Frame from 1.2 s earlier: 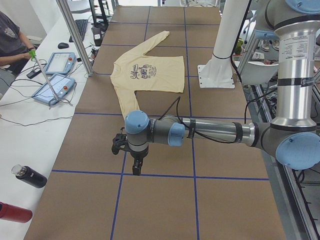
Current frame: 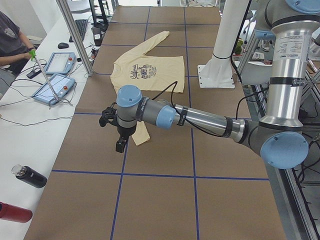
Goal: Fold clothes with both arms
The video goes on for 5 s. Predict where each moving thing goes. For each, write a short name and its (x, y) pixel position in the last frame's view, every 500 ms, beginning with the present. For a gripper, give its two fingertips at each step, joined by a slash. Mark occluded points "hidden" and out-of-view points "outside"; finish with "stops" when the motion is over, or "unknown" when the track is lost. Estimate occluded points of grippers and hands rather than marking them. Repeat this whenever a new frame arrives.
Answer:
robot's right gripper: (159, 4)/(159, 1) (158, 12)/(156, 9) (161, 21)/(160, 18) (163, 31)/(163, 27) (166, 33)/(166, 28) (167, 34)/(167, 29) (167, 35)/(168, 30) (168, 35)/(168, 32) stops

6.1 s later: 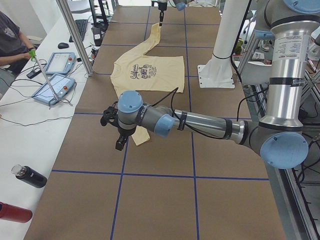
robot's left gripper: (121, 147)/(129, 132) (121, 147)/(129, 132) (121, 148)/(129, 132) (120, 148)/(128, 133) (120, 148)/(127, 133) (119, 148)/(126, 132) (119, 149)/(126, 133) (119, 149)/(126, 134) (118, 143)/(124, 128) (125, 134)/(128, 120) (137, 132)/(137, 120)
robot's right gripper: (161, 26)/(161, 26) (154, 20)/(154, 20) (142, 25)/(142, 25) (136, 47)/(135, 47) (136, 58)/(136, 58) (139, 63)/(139, 63) (142, 69)/(142, 69) (144, 73)/(142, 70) (145, 72)/(142, 67) (143, 63)/(142, 57) (149, 47)/(148, 41)

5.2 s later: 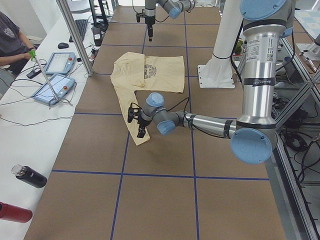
robot's left gripper: (138, 137)/(139, 125) (139, 144)/(139, 132) (142, 143)/(143, 132) (143, 142)/(144, 132) (143, 140)/(144, 134) (145, 141)/(145, 135) (147, 141)/(147, 136) (147, 140)/(147, 135) (148, 140)/(148, 135) (148, 140)/(148, 135) (149, 136)/(149, 136)

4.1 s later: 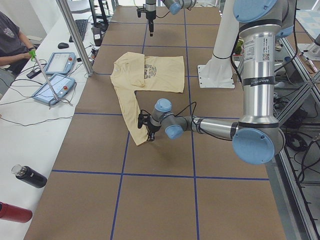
yellow long-sleeve shirt: (142, 80) (142, 80) (142, 80) (142, 79) (142, 78) (142, 76) (143, 75) stops
robot's left gripper: (148, 140)/(148, 135) (148, 138)/(148, 136) (149, 133)/(149, 133) (149, 115)/(149, 115) (137, 90)/(137, 90) (131, 55)/(131, 55) (133, 50)/(133, 50) (136, 49)/(136, 49) (140, 56)/(140, 56) (141, 51)/(141, 49) (145, 54)/(145, 42)
robot's right gripper: (152, 37)/(151, 31) (151, 37)/(151, 31) (151, 36)/(151, 31) (155, 34)/(154, 29) (159, 32)/(158, 26) (164, 29)/(164, 23) (165, 26)/(165, 21) (164, 27)/(164, 21) (163, 28)/(163, 22) (162, 29)/(162, 23) (161, 29)/(161, 23)

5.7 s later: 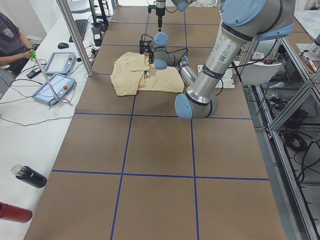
robot's left gripper: (150, 62)/(150, 50) (157, 67)/(156, 55) (158, 67)/(157, 55) (158, 67)/(157, 55) (158, 67)/(157, 55) (158, 67)/(157, 55) (158, 67)/(157, 55) (158, 67)/(157, 55) (158, 68)/(157, 56) (165, 79)/(163, 69) (179, 88)/(177, 78)
robot's right gripper: (160, 33)/(160, 28) (168, 44)/(168, 41) (176, 53)/(176, 48) (181, 58)/(180, 53) (183, 61)/(182, 56) (183, 61)/(182, 57) (183, 60)/(183, 57) (183, 59)/(183, 58) (183, 58)/(183, 58) (181, 57)/(181, 57) (179, 56)/(179, 56)

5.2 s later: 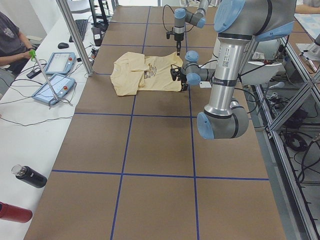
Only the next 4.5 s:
yellow long-sleeve shirt: (145, 74) (145, 74) (145, 74) (145, 74) (145, 73) (145, 72) (151, 72) (152, 73) (148, 74) (144, 75)
robot's left gripper: (181, 90)/(178, 81) (181, 93)/(179, 85) (181, 93)/(179, 86) (181, 92)/(179, 87) (180, 89)/(180, 89) (182, 83)/(182, 83) (191, 77)/(191, 77) (194, 74)/(194, 74) (180, 63)/(180, 63) (156, 61)/(156, 61)
robot's right gripper: (178, 56)/(178, 56) (178, 55)/(178, 55) (177, 55)/(177, 55) (177, 55)/(177, 54) (177, 54)/(177, 54) (179, 54)/(179, 54) (188, 51)/(188, 51) (189, 49)/(189, 49) (168, 41)/(168, 41) (150, 37)/(150, 37)

